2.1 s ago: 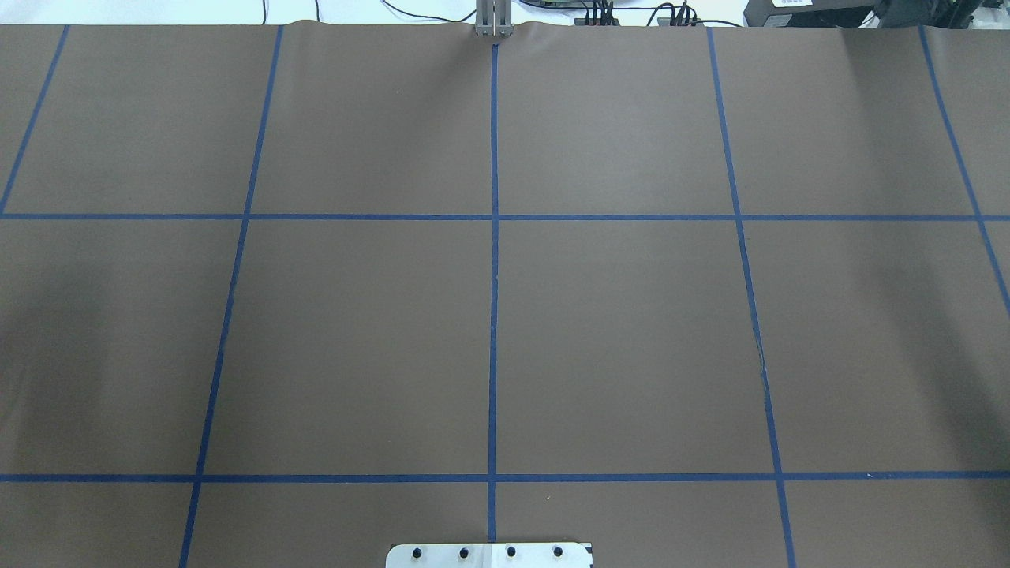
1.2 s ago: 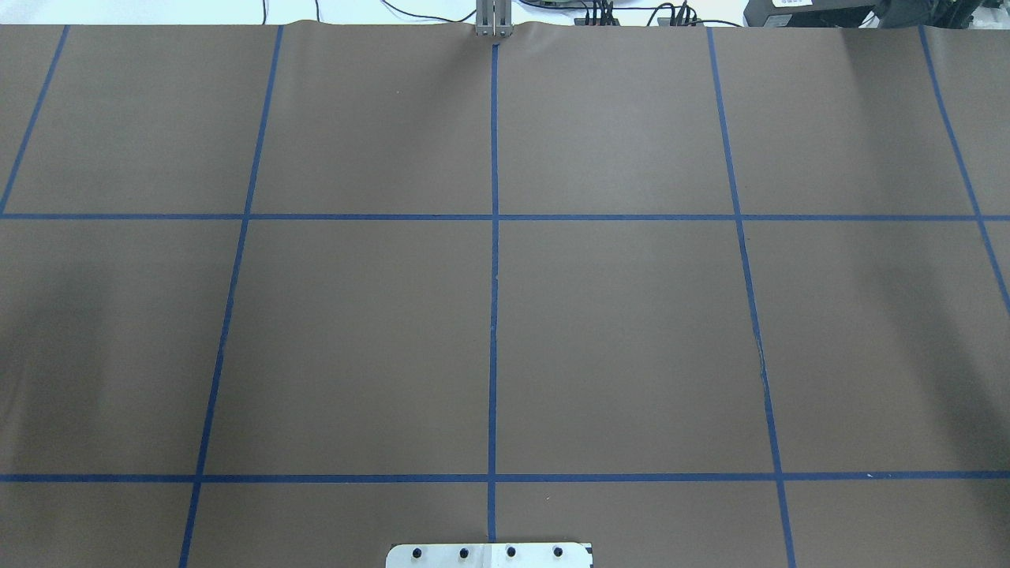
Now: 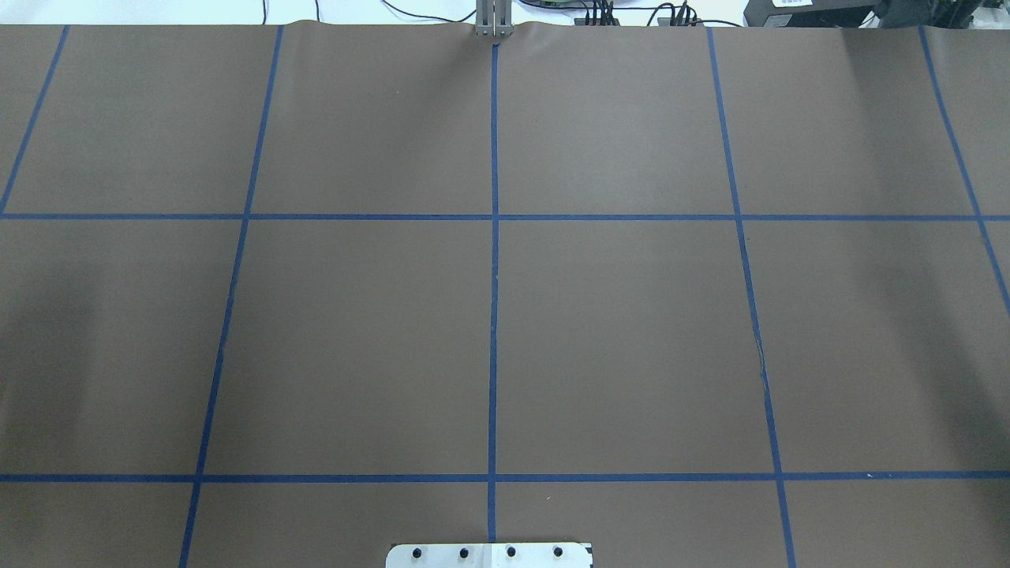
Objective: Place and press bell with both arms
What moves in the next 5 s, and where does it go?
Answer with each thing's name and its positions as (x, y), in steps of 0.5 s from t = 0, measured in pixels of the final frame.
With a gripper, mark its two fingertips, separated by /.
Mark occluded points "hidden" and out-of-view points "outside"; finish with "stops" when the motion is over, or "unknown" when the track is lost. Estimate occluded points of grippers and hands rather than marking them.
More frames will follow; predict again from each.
light blue bell: hidden hidden hidden hidden (80, 322) (174, 299) (306, 267) (415, 252) (475, 258) (488, 271) (491, 277)
robot's left gripper: outside outside outside outside (43, 352)/(81, 359) (159, 278)/(201, 279) (283, 265)/(326, 264) (412, 257)/(456, 253) (460, 265)/(502, 260) (474, 280)/(515, 275) (474, 284)/(515, 280)

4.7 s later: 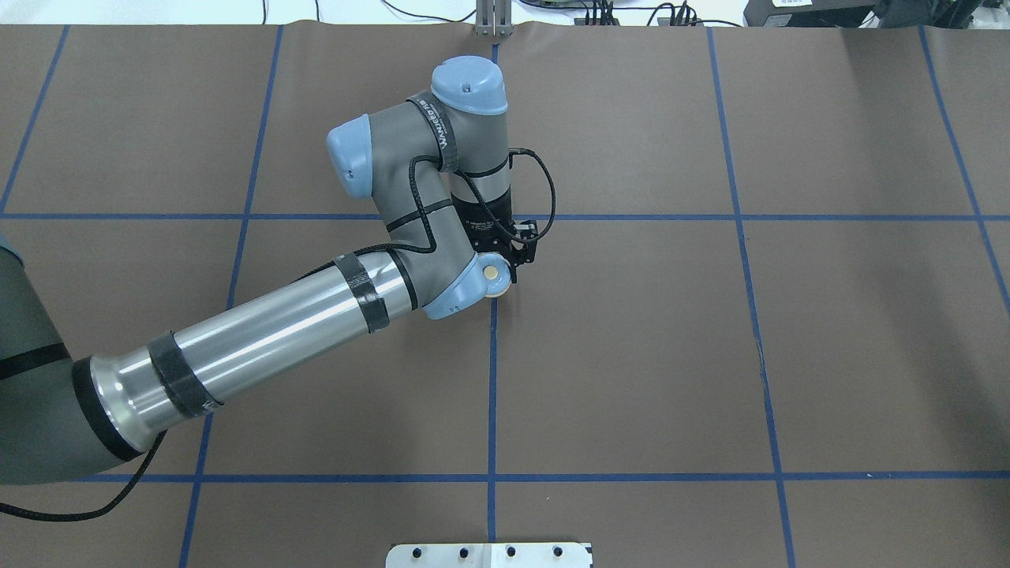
robot's left gripper: (474, 282)/(515, 279) (473, 284)/(516, 281) (471, 281)/(527, 277) (449, 221)/(508, 214) (362, 160)/(422, 156) (154, 156)/(211, 169) outside outside outside outside outside
robot's right gripper: outside outside outside outside (947, 174)/(1004, 161) (820, 155)/(879, 151) (679, 149)/(747, 150) (547, 170)/(616, 174) (483, 213)/(546, 215) (481, 252)/(509, 251) (492, 273)/(492, 273)

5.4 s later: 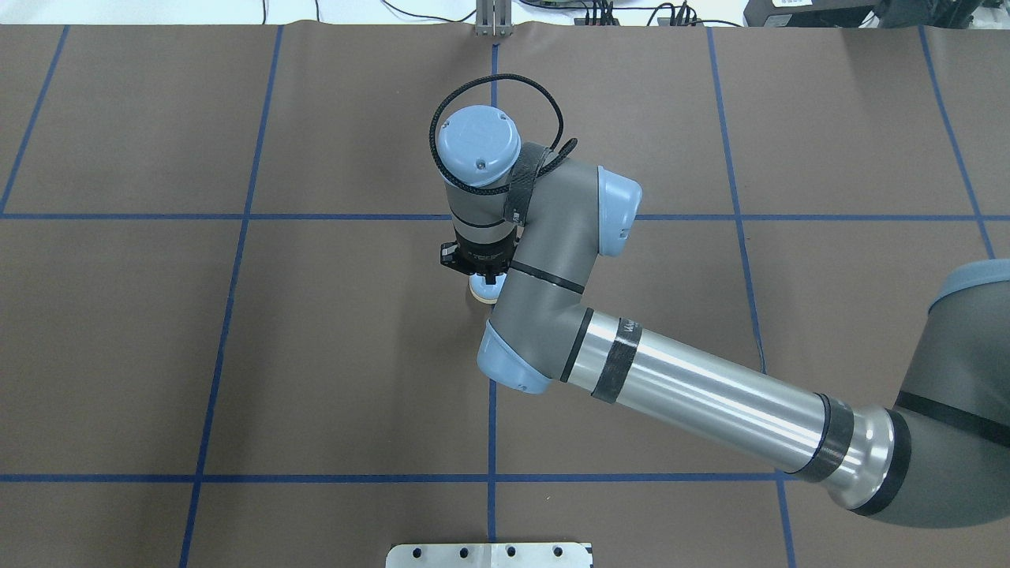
robot's right gripper: (492, 279)/(492, 279) (493, 282)/(493, 282) (494, 283)/(494, 283) (491, 279)/(491, 279) (508, 236)/(518, 236) (591, 162)/(646, 163) (781, 112)/(841, 105) (985, 128)/outside outside outside outside

